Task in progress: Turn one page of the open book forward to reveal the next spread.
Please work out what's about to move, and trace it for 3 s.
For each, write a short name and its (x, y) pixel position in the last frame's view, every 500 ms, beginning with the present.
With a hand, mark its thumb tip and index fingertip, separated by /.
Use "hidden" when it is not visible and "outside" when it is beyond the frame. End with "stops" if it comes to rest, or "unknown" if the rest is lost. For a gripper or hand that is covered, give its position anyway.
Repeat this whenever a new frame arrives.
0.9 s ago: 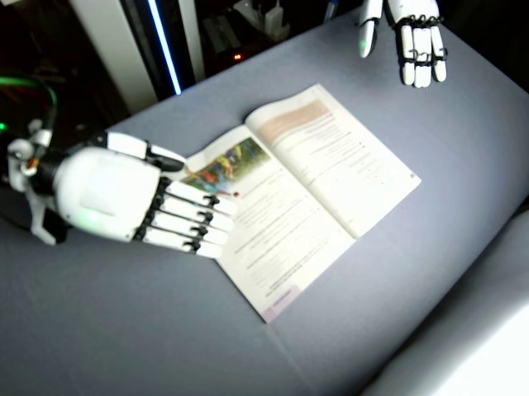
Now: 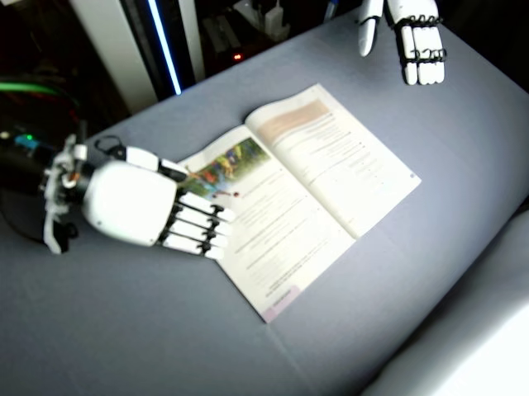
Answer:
printed book page: (255, 215) (267, 206) (314, 176) (331, 163) stops
left white robot hand: (188, 174)/(234, 216) (201, 170)/(245, 210) (248, 138)/(300, 172) (279, 92)/(326, 108) (272, 82)/(326, 101) (265, 72)/(326, 93) (258, 62)/(326, 86)
right white robot hand: (364, 55)/(412, 83) (364, 55)/(412, 83) (365, 55)/(415, 83) (376, 46)/(437, 73) (377, 41)/(438, 68) (378, 36)/(439, 62) (379, 31)/(441, 57)

